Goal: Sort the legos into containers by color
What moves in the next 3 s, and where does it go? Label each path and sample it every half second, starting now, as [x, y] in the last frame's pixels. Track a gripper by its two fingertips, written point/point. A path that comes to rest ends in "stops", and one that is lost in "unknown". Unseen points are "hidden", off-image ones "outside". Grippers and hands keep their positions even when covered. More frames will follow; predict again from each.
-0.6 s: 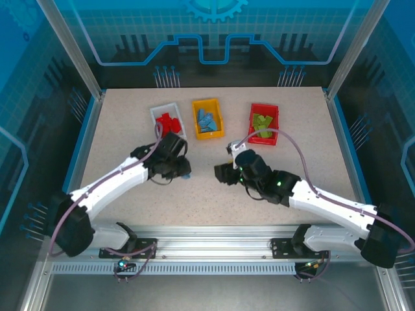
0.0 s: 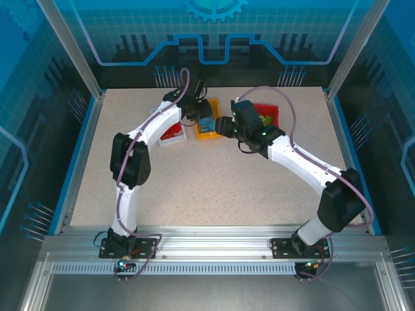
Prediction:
robot's left gripper: [203, 114]/[208, 113] [210, 110]/[215, 108] [208, 110]/[215, 107] [200, 112]/[210, 108] [156, 155]/[176, 145] [128, 159]/[151, 153] [127, 149]/[149, 146]
robot's right gripper: [219, 123]/[231, 124] [219, 124]/[231, 125] [218, 124]/[230, 126] [223, 127]/[236, 128] [262, 147]/[289, 149] [282, 157]/[307, 159] [277, 148]/[300, 149]

